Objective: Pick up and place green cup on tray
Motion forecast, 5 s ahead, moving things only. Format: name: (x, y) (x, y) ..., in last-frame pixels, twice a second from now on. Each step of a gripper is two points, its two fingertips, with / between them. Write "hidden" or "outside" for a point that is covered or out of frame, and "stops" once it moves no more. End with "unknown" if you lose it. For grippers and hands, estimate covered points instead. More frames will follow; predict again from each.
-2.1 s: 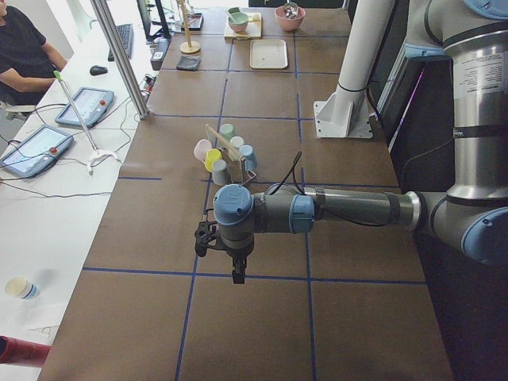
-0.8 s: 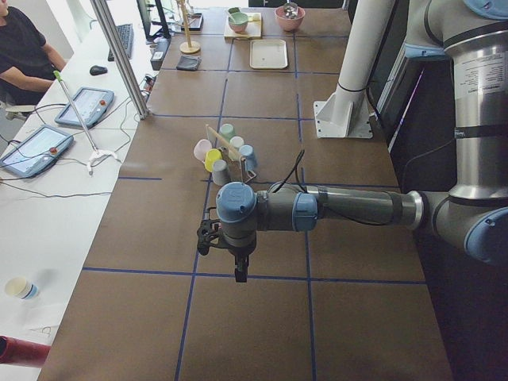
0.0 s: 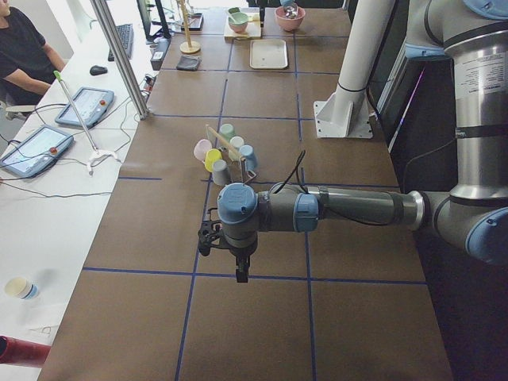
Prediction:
cream tray: (268, 54) (268, 54) (268, 54) (268, 54) (268, 54) (267, 56) (266, 58) (264, 66) (261, 86) (258, 106) (258, 116)
robot's right gripper: (263, 27)/(263, 21) (264, 35)/(263, 30) (266, 40)/(266, 34) (267, 42)/(267, 37) (268, 43)/(267, 38) (268, 43)/(267, 40) (267, 42)/(267, 42) (260, 48)/(260, 48) (255, 67)/(255, 67) (257, 90)/(257, 89) (260, 97)/(260, 96)

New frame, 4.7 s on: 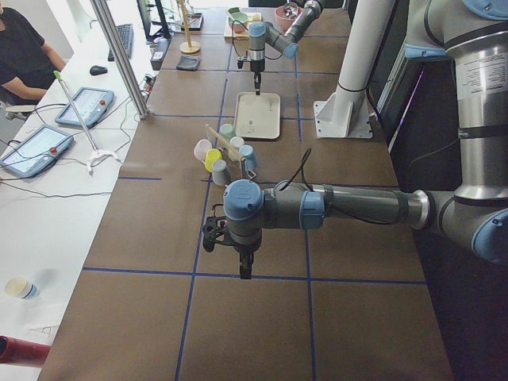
robot's left gripper: (247, 273)/(249, 244) (247, 272)/(249, 243) (242, 254)/(246, 226) (240, 198)/(249, 174) (236, 144)/(251, 129) (239, 117)/(258, 109) (237, 106)/(255, 109) (228, 108)/(244, 119) (225, 114)/(239, 127) (226, 119)/(240, 132) (231, 125)/(243, 137)
robot's right gripper: (259, 95)/(259, 95) (260, 97)/(260, 96) (261, 91)/(262, 87) (257, 66)/(259, 60) (254, 48)/(256, 43) (257, 39)/(257, 34) (257, 35)/(258, 30) (258, 32)/(258, 27) stops

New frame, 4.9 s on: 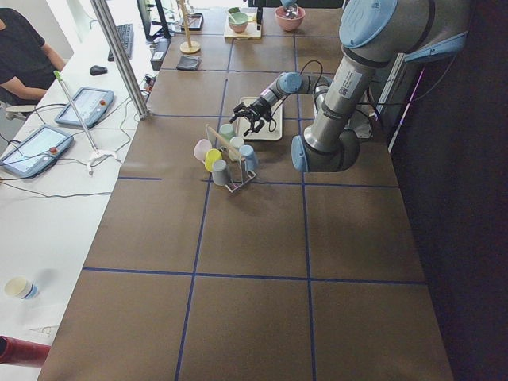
green cup: (226, 133) (226, 133) (226, 133) (226, 133) (226, 133) (226, 133) (226, 133) (226, 132) (226, 127) (225, 123) (230, 106)
robot's left gripper: (231, 124)/(243, 136) (228, 123)/(240, 135) (225, 126)/(237, 138) (224, 129)/(235, 141) (223, 132)/(234, 145) (222, 133)/(233, 145) (221, 134)/(232, 146) (220, 135)/(231, 146) (218, 132)/(227, 142) (219, 124)/(228, 135) (222, 104)/(231, 117)

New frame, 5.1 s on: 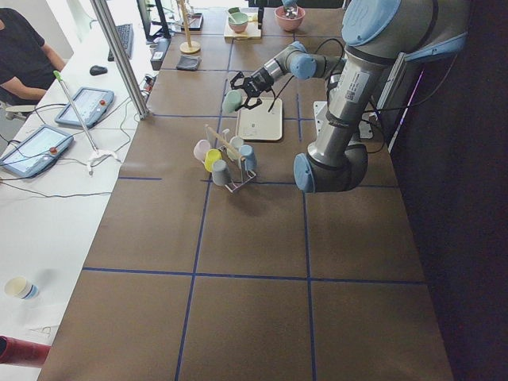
green cup: (232, 101) (237, 97) (242, 94) (247, 91) (251, 93) (255, 97) (259, 100) (259, 101) (258, 102) (258, 104) (257, 106)
robot's left gripper: (225, 99)/(234, 111) (236, 87)/(246, 94) (240, 83)/(248, 78) (242, 97)/(249, 89) (249, 107)/(256, 99) (255, 107)/(261, 99) (255, 106)/(262, 97) (254, 107)/(262, 98) (254, 107)/(261, 98) stops

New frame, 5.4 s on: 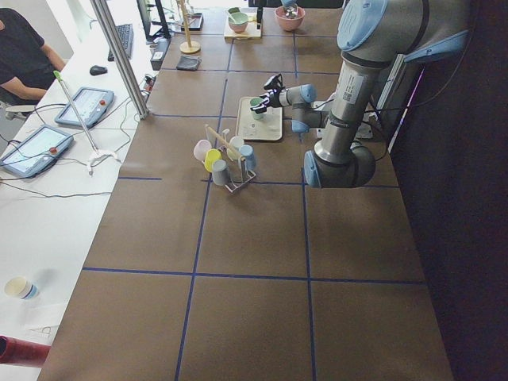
robot's left gripper: (252, 108)/(260, 98) (252, 90)/(262, 79) (240, 85)/(251, 76) (217, 104)/(229, 95) (192, 139)/(205, 127) (191, 186)/(202, 167) (197, 243)/(209, 219) (215, 263)/(221, 237) (225, 266)/(228, 238) (229, 259)/(232, 232) (232, 260)/(235, 233)
robot's right gripper: (259, 29)/(260, 24) (259, 29)/(260, 24) (258, 26)/(258, 20) (256, 20)/(256, 15) (257, 20)/(256, 14) (256, 18)/(256, 12) (258, 15)/(257, 9) (259, 9)/(258, 3) (258, 2)/outside stops

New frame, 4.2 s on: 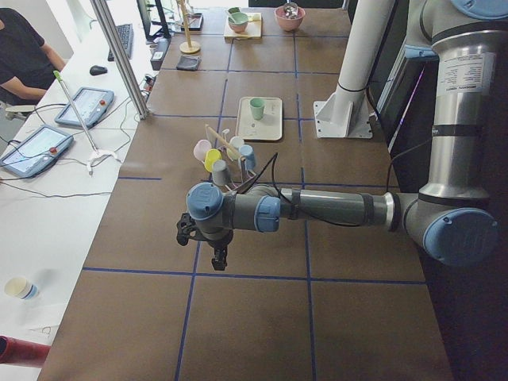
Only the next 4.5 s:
robot's left gripper: (225, 264)/(228, 237) (232, 257)/(234, 229) (234, 262)/(237, 235) stops

